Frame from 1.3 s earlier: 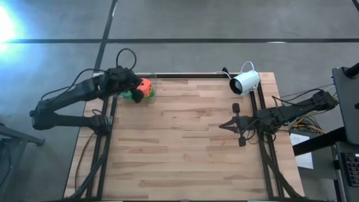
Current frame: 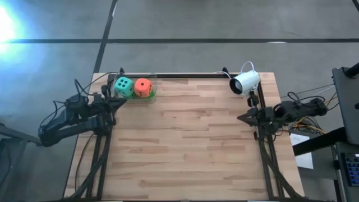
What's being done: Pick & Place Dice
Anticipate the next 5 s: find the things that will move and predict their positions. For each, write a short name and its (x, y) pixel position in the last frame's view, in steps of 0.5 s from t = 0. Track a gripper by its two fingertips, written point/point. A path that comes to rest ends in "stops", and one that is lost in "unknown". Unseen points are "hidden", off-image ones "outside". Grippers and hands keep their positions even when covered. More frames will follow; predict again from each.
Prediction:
robot's left gripper: (127, 99)/(127, 99) (126, 99)/(126, 99) (133, 103)/(133, 103) (139, 106)/(139, 106) stops
robot's right gripper: (237, 118)/(237, 118) (243, 117)/(243, 117) (235, 122)/(235, 122) (231, 125)/(231, 125) stops

